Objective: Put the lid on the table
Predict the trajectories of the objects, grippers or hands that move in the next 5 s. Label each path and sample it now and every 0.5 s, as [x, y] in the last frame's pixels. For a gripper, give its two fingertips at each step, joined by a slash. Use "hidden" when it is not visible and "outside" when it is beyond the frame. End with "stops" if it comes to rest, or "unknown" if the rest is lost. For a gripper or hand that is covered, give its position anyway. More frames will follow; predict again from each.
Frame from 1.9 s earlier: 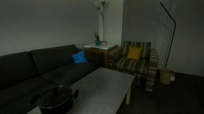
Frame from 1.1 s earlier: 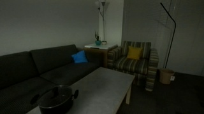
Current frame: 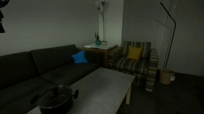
gripper: [3, 32]/outside [29, 50]/[16, 50] [45, 64]/[31, 64] [45, 65]/[31, 65] [50, 74]/[37, 74] [56, 78]/[44, 77] [59, 85]/[48, 84] [59, 87]/[48, 87] [60, 90]/[49, 90] [60, 93]/[51, 93] [58, 93]/[53, 93]

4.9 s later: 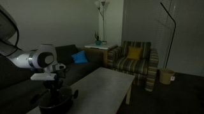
glass pot lid with black knob: [55, 96] [55, 95] [58, 93] [73, 98] [74, 102] [70, 108] [66, 112] [67, 113] [70, 113] [74, 113] hidden
gripper: [58, 93]/[53, 93] [58, 92]/[53, 92] [60, 88]/[55, 88] [75, 94]/[70, 94] [80, 102]/[76, 100] [71, 106]/[67, 104] [66, 113]/[61, 110] outside outside outside outside

